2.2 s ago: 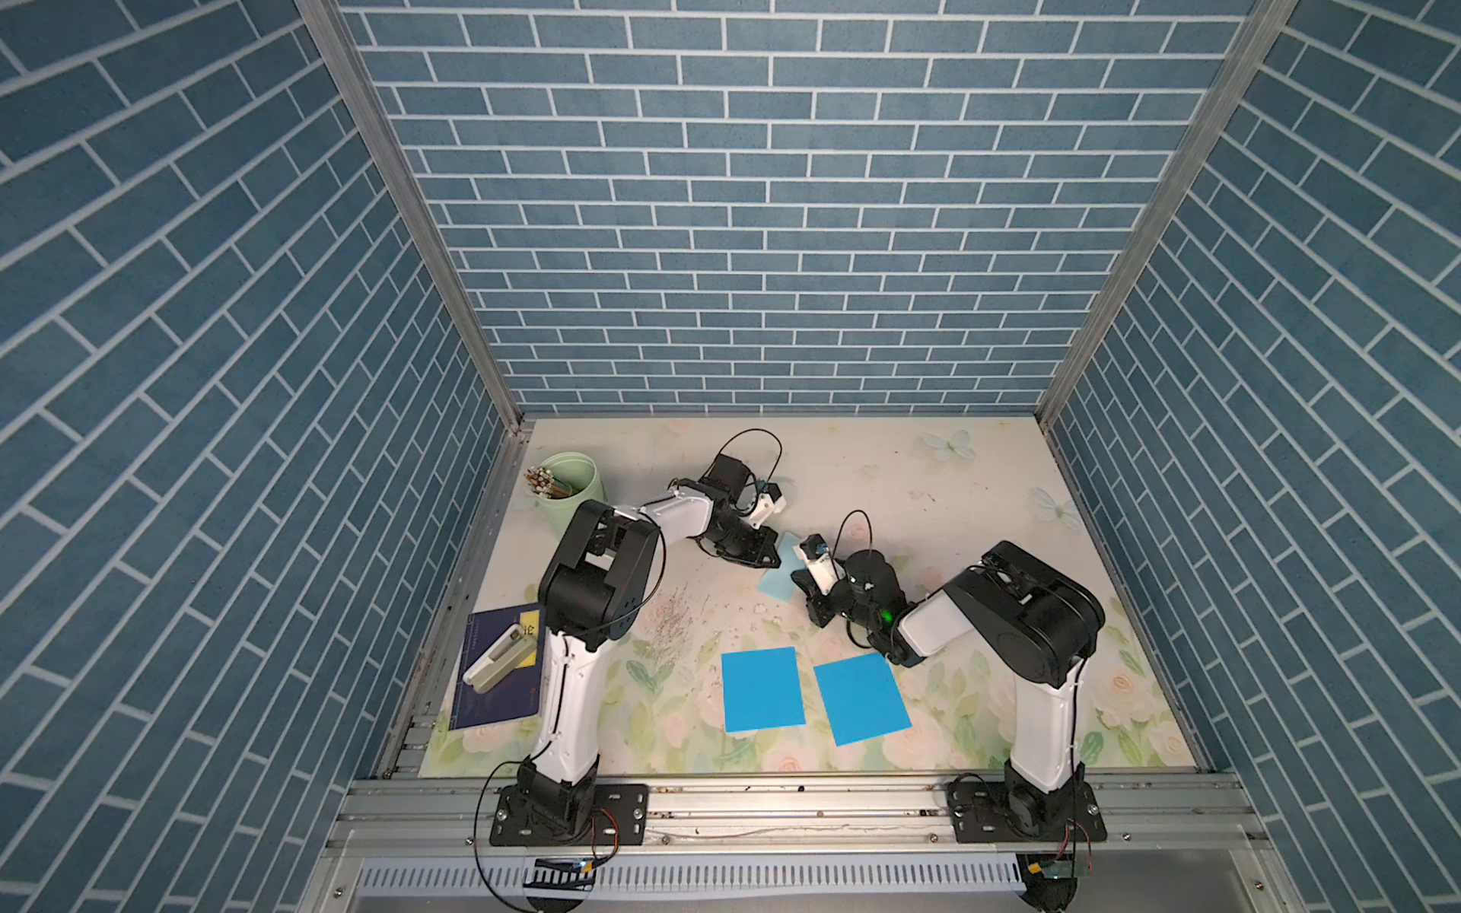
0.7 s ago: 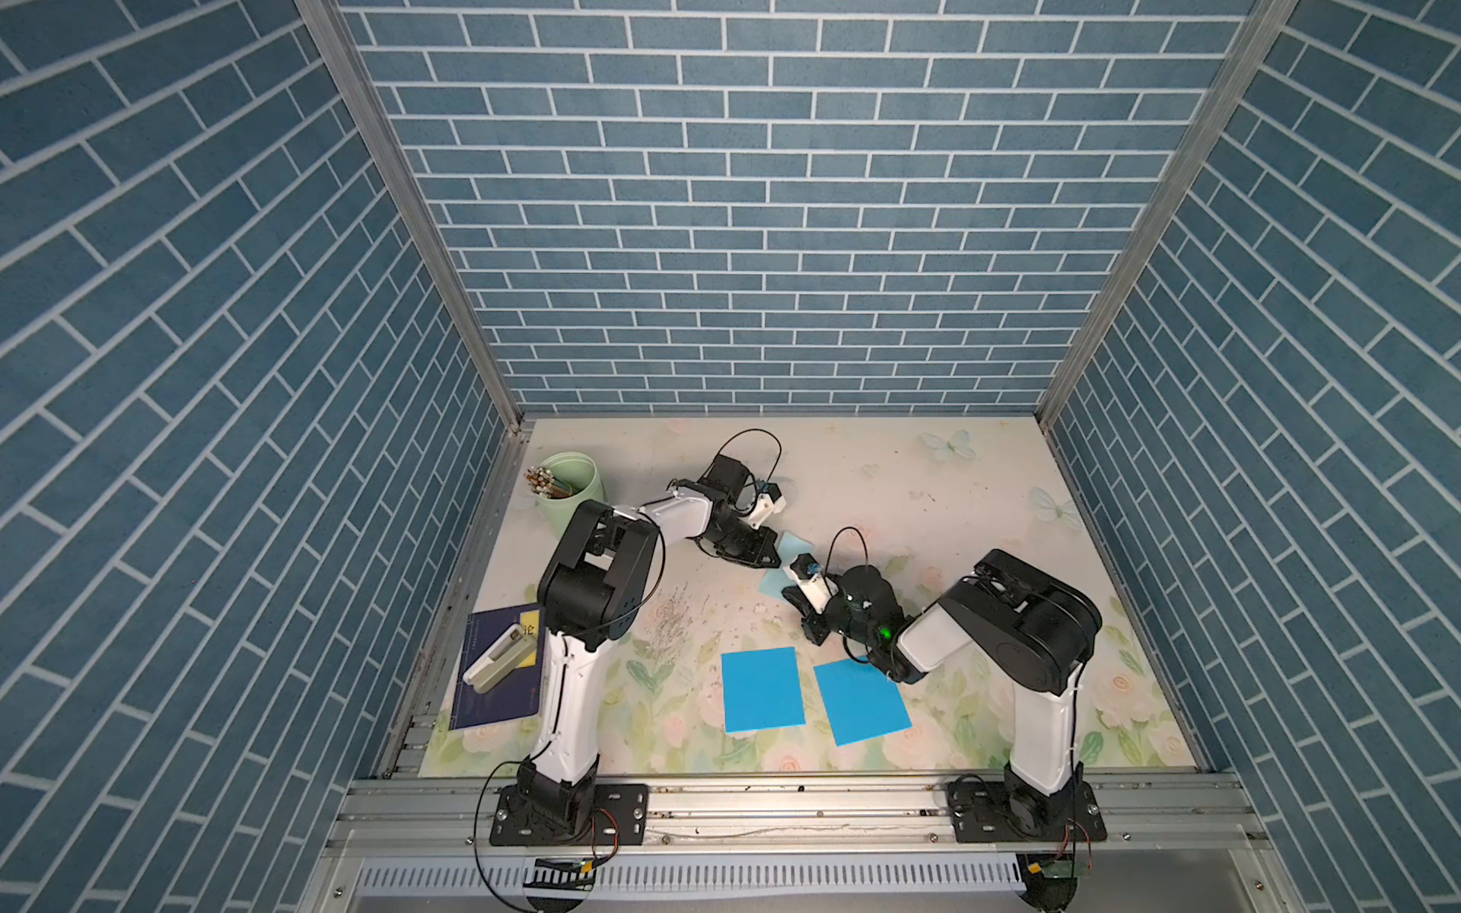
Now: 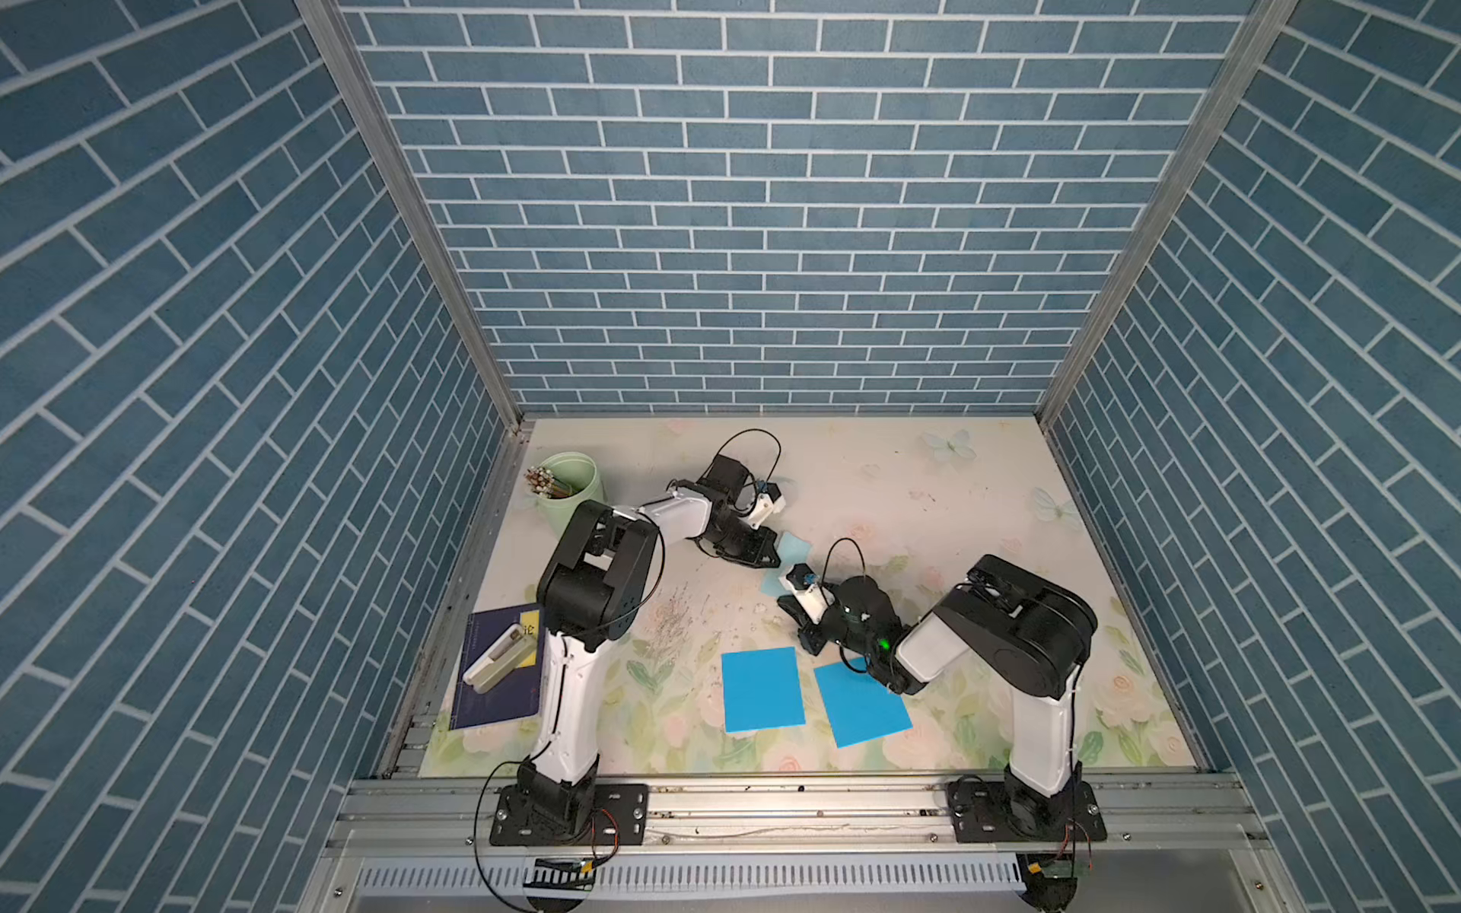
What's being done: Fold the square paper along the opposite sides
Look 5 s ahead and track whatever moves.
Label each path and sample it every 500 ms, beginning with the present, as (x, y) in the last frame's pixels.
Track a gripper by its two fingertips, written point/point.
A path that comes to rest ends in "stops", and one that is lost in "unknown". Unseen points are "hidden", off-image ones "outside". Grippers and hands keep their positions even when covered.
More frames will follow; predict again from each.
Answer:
light blue folded paper: (788, 568) (783, 564) (783, 564) (783, 564) (783, 564) (783, 564) (783, 564) (783, 562) (789, 549) (804, 518) (801, 516)
robot's left gripper: (775, 564)/(775, 564) (773, 562)/(774, 563) (772, 562)/(773, 563) (772, 563)/(773, 563) (772, 563)/(773, 563) (772, 563)/(773, 563) (772, 563)/(773, 563) (772, 563)/(773, 563) (787, 538)/(788, 538) (791, 520)/(796, 518) (772, 509)/(801, 504)
robot's right gripper: (778, 605)/(779, 604) (792, 526)/(793, 525) (797, 547)/(798, 547) (809, 539)/(810, 538) (779, 550)/(780, 550) (786, 582)/(787, 581) (783, 589)/(784, 589) (778, 600)/(779, 599) (819, 552)/(820, 551) (834, 574)/(835, 573) (842, 566)/(843, 566)

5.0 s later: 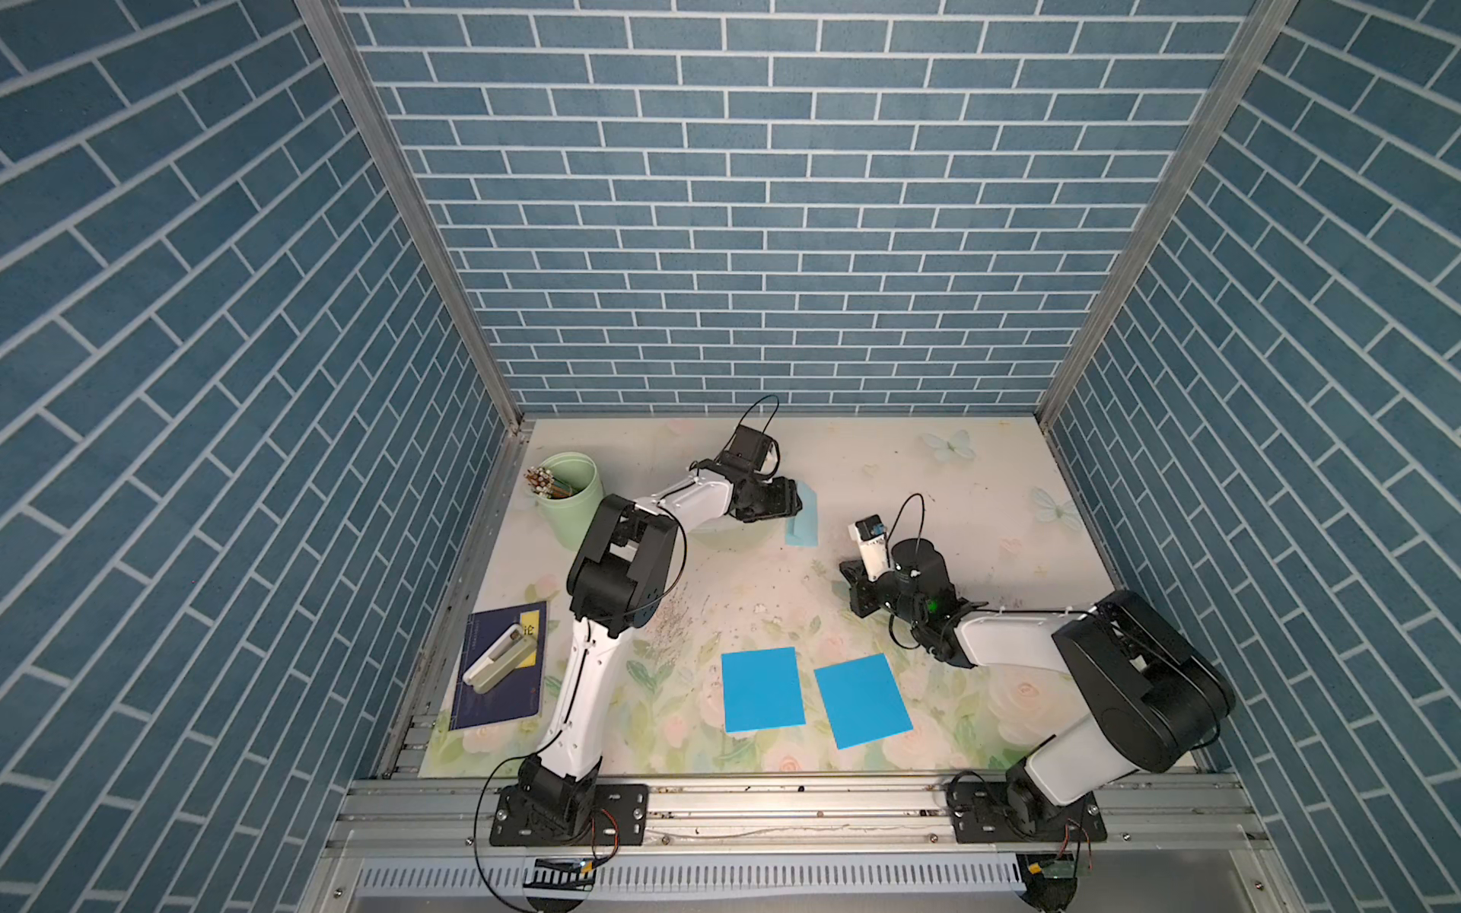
robot's left gripper: (772, 509)/(801, 504) (807, 492)/(815, 492) (824, 494)/(825, 494) (806, 530)/(808, 530) stops
robot's right gripper: (842, 566)/(843, 566) (843, 527)/(844, 526) (836, 487)/(837, 487) (820, 480)/(821, 480) (805, 496)/(806, 496) (811, 494)/(812, 494) (826, 487)/(827, 487) (796, 498)/(797, 498) (814, 498)/(815, 498) stops

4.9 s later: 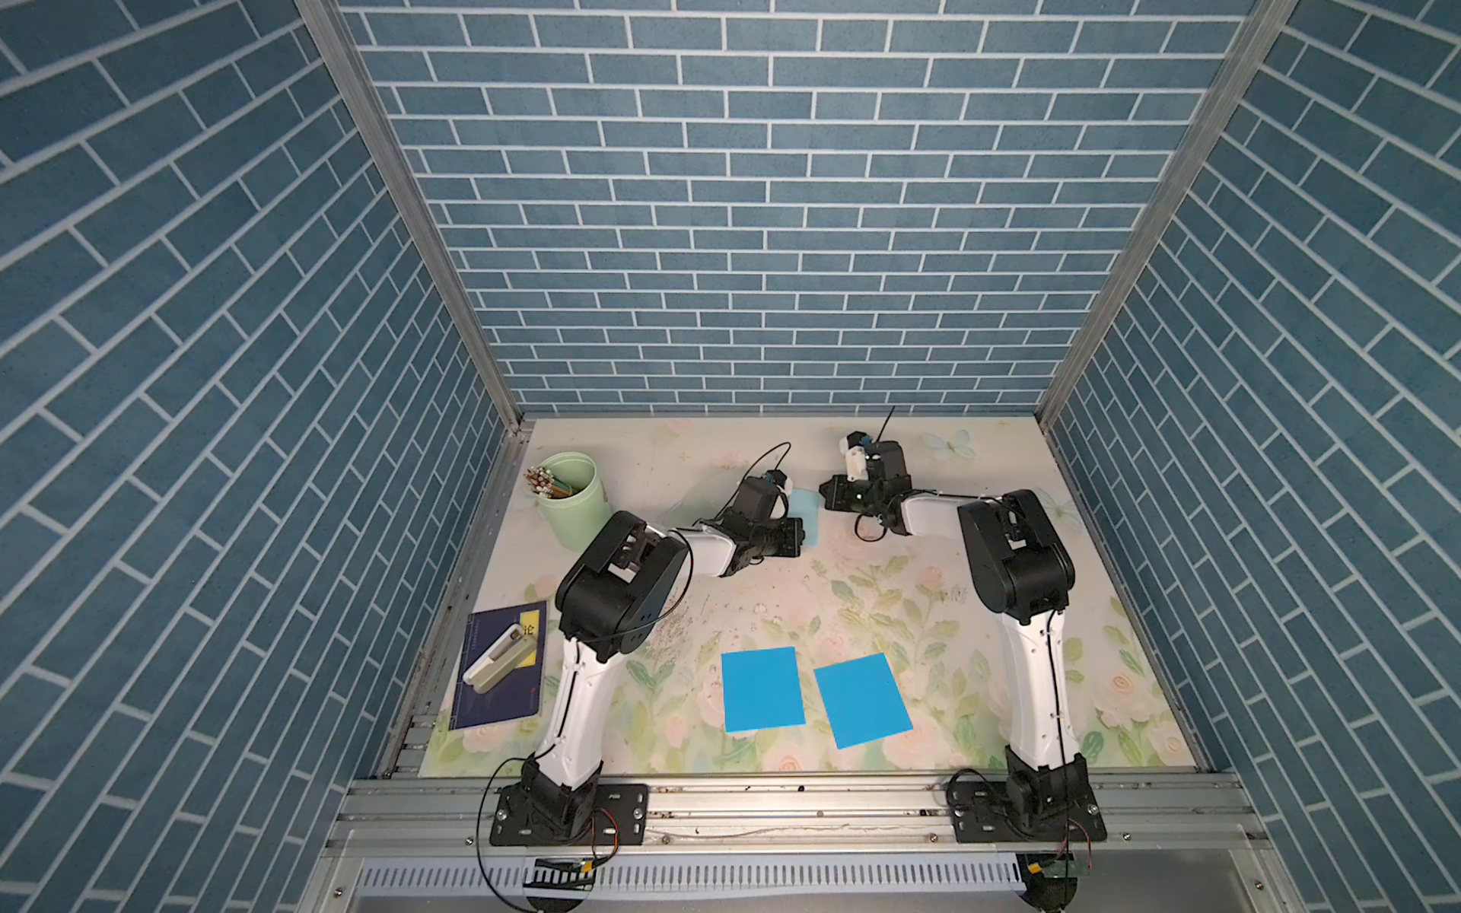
robot's left gripper: (801, 535)/(802, 535) (802, 535)/(803, 535) (801, 535)/(802, 535) (801, 535)/(802, 535) (801, 535)/(802, 535) (801, 536)/(802, 536) (813, 526)/(814, 526) (835, 500)/(836, 500) (789, 491)/(807, 489) (720, 626)/(760, 620) (731, 658)/(774, 653)
robot's right gripper: (821, 488)/(821, 488) (805, 500)/(806, 500) (814, 517)/(815, 517) (813, 509)/(813, 509) (817, 504)/(817, 504) (823, 492)/(824, 492) (834, 495)/(835, 495) (846, 521)/(847, 522) (818, 581)/(832, 574) (797, 690)/(812, 667) (780, 710)/(793, 686)

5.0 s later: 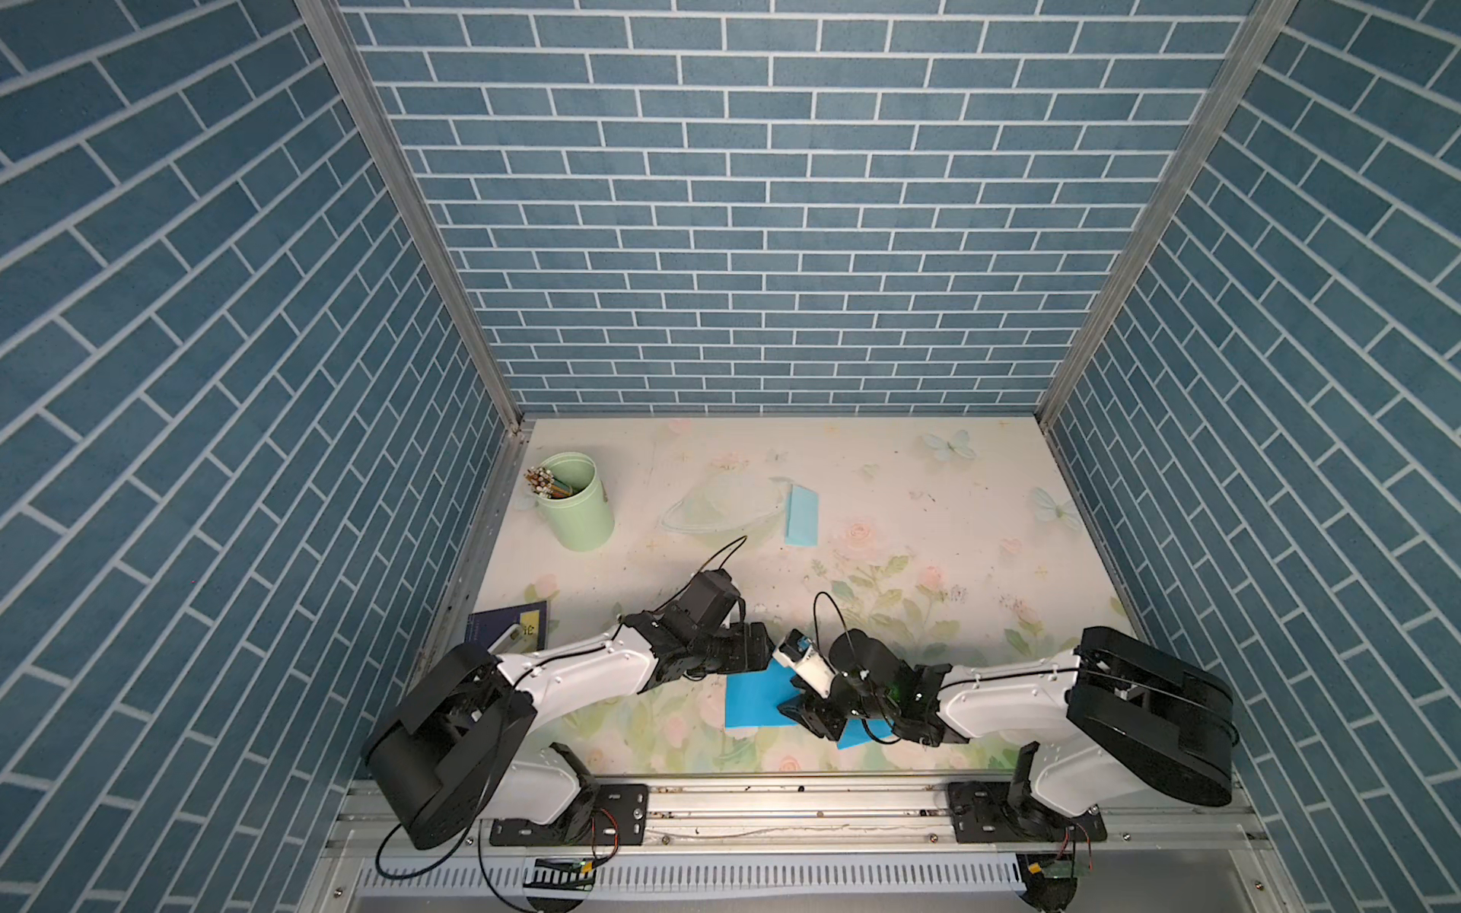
bright blue square paper: (762, 689) (767, 687) (767, 664) (783, 601) (791, 567) (794, 557) (792, 542) (790, 511) stops
robot's left gripper: (730, 658)/(774, 653) (747, 652)/(760, 651) (757, 623)/(760, 623) (781, 538)/(782, 538) (783, 525)/(785, 526) (784, 517)/(786, 517) (752, 500)/(777, 501) (753, 504)/(777, 512) (759, 508)/(764, 511) stops
robot's right gripper: (780, 710)/(793, 686) (767, 701)/(778, 679) (789, 634)/(804, 618) (810, 564)/(821, 559) (815, 562)/(820, 560) (816, 560)/(819, 559) (819, 542)/(819, 541) (818, 513)/(818, 512) stops

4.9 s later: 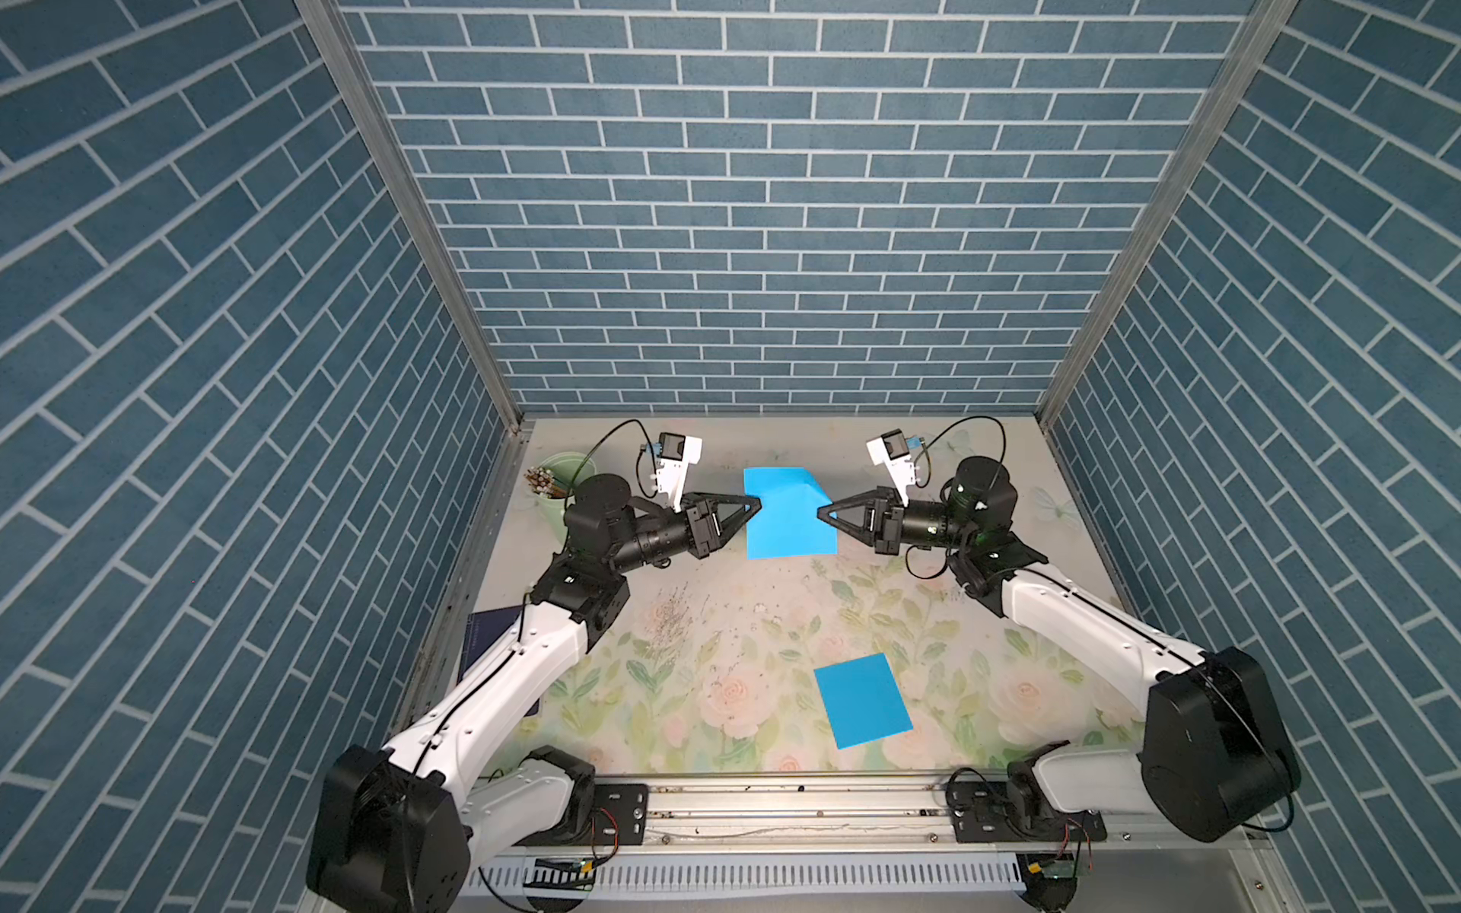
bright blue square paper: (790, 511) (786, 513) (785, 511) (785, 510) (785, 506) (774, 490) (795, 473) (797, 481) (775, 493) stops
robot's left gripper: (753, 501)/(759, 503) (755, 498)/(758, 499) (759, 499)/(760, 500) (757, 496)/(758, 496) (754, 491)/(755, 491) (770, 474)/(771, 475) (768, 454)/(769, 455) (765, 463)/(766, 464) stops
robot's right gripper: (819, 512)/(819, 512) (815, 513)/(815, 513) (817, 504)/(815, 495) (813, 491)/(813, 489) (817, 485)/(818, 483) (825, 489)/(833, 487) (817, 476)/(826, 471) (826, 477)/(835, 468) (792, 499)/(796, 482) (774, 499)/(774, 483) (773, 496)/(771, 485)

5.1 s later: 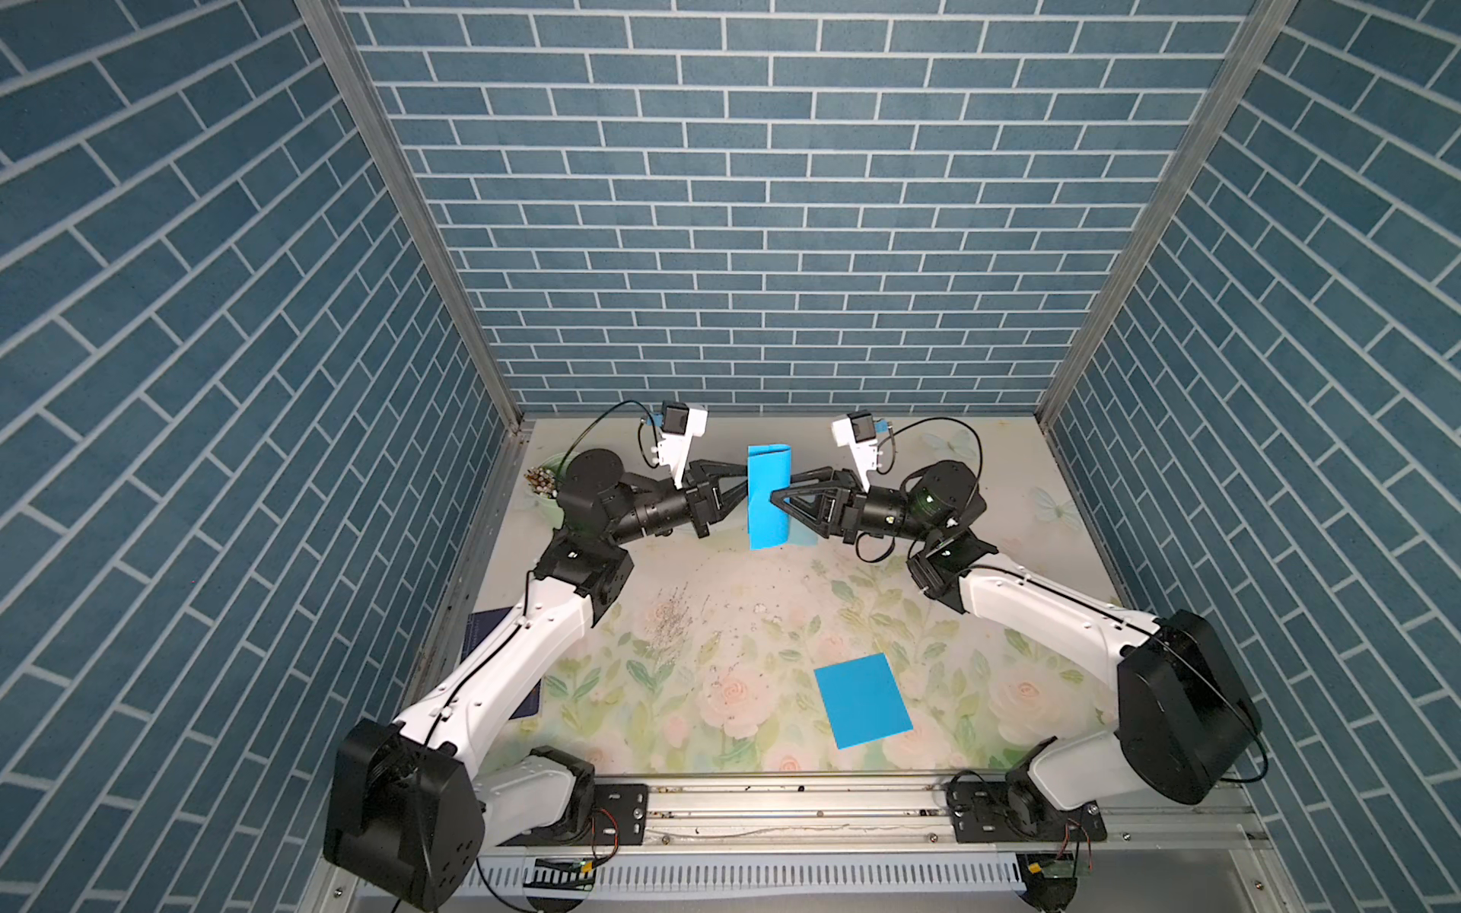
robot's left gripper: (763, 472)/(764, 472) (763, 474)/(763, 475) (754, 472)/(760, 480) (735, 459)/(757, 489) (748, 462)/(771, 488) (757, 469)/(766, 479) (762, 473)/(767, 478) (766, 476)/(766, 477) (774, 495)/(775, 495) stops

